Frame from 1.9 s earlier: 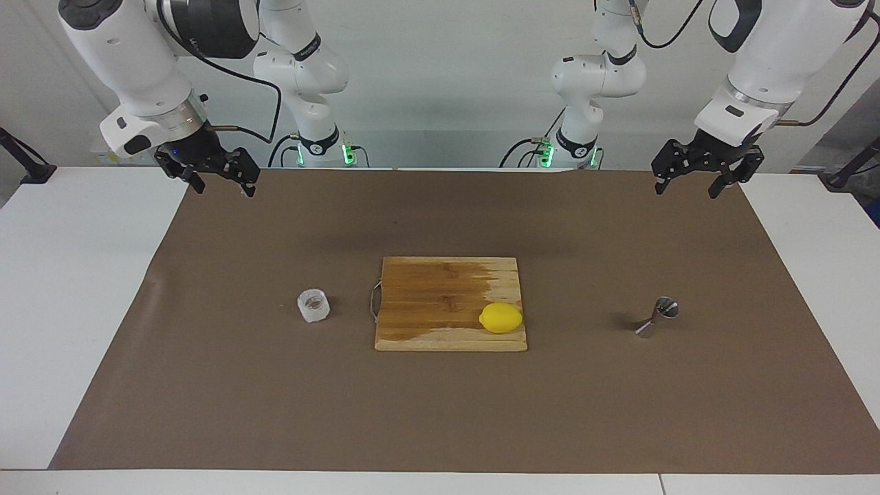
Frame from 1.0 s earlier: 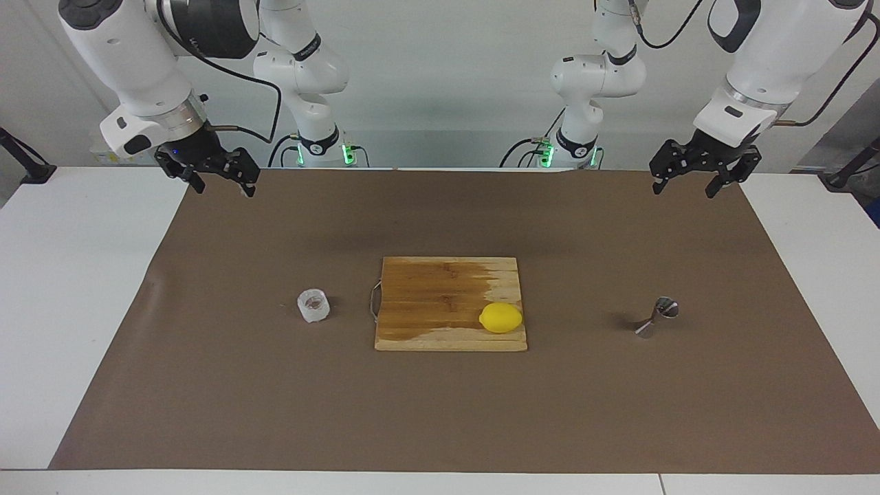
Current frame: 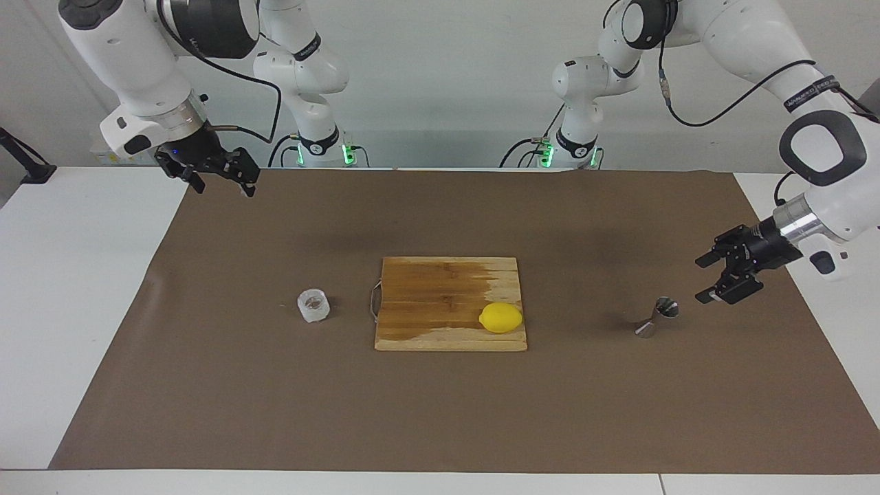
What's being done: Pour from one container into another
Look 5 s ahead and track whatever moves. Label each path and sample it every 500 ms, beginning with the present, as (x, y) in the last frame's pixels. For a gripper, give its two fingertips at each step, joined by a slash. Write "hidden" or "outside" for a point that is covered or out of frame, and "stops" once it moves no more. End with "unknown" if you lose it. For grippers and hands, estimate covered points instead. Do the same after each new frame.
metal jigger: (657, 318) (657, 318) (657, 318) (657, 318) (657, 318) (657, 318) (656, 316) (637, 302) (577, 278) (514, 264) (471, 261)
robot's left gripper: (702, 295)/(701, 264) (723, 344)/(708, 306) (717, 357)/(694, 321) (688, 353)/(666, 318) (665, 340)/(644, 306) (662, 332)/(643, 302) (654, 323)/(649, 315) (645, 315)/(640, 306) (575, 290)/(573, 281) (511, 271)/(511, 262) (467, 270)/(467, 262)

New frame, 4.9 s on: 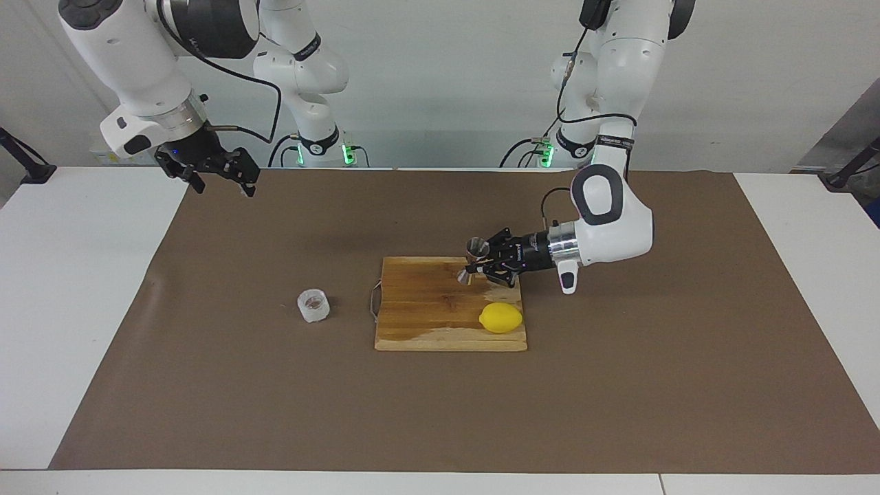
robot's left gripper: (469, 270)/(470, 262) (462, 278)/(462, 270) (462, 281)/(461, 274) (463, 284)/(463, 271) (488, 286)/(491, 255) (519, 280)/(531, 254) (557, 268)/(580, 254) (595, 256)/(631, 249) (623, 240)/(665, 241) (679, 222)/(726, 223) (668, 204)/(716, 207)
robot's right gripper: (203, 189)/(250, 192) (203, 188)/(249, 191) (199, 184)/(246, 186) (188, 185)/(236, 183) (183, 189)/(230, 176) (184, 201)/(223, 171) (220, 227)/(236, 190) (242, 285)/(253, 251) (275, 314)/(287, 280) (298, 317)/(307, 284) (308, 325)/(315, 293)

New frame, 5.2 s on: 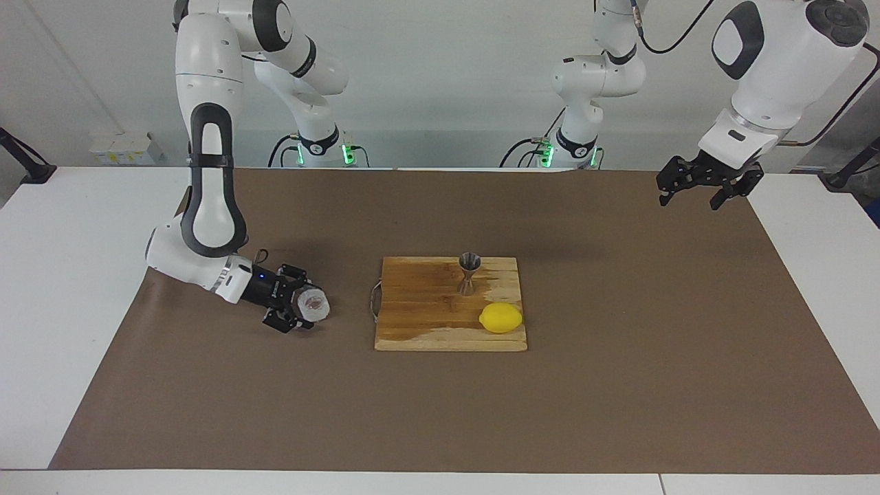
small translucent cup: (314, 305) (318, 306) (340, 299) (379, 278) (421, 259) (441, 252) (447, 248) (448, 247) (449, 248) (456, 244) (468, 234)
robot's right gripper: (313, 326)/(319, 294) (327, 323)/(330, 305) (355, 319)/(356, 309) (382, 297)/(384, 288) (433, 279)/(435, 270) (444, 273)/(446, 264) (451, 268)/(452, 260) (452, 267)/(453, 260) (452, 267)/(453, 260) (458, 272)/(459, 265) (473, 260)/(474, 253)

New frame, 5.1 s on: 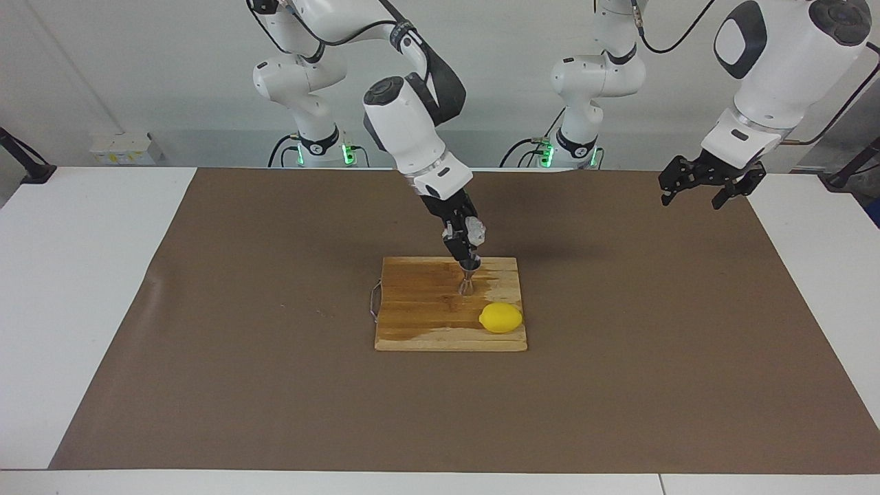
small translucent cup: (470, 232) (432, 243) (336, 259) (316, 285) (316, 293) stops
robot's right gripper: (475, 256)/(476, 249) (443, 267)/(445, 258) (351, 280)/(353, 270) (329, 299)/(331, 290) (335, 309)/(336, 301) (339, 308)/(340, 301) (329, 317)/(336, 287) (301, 307)/(305, 275) (266, 277)/(281, 241) (263, 272)/(293, 244) (263, 246)/(304, 236)

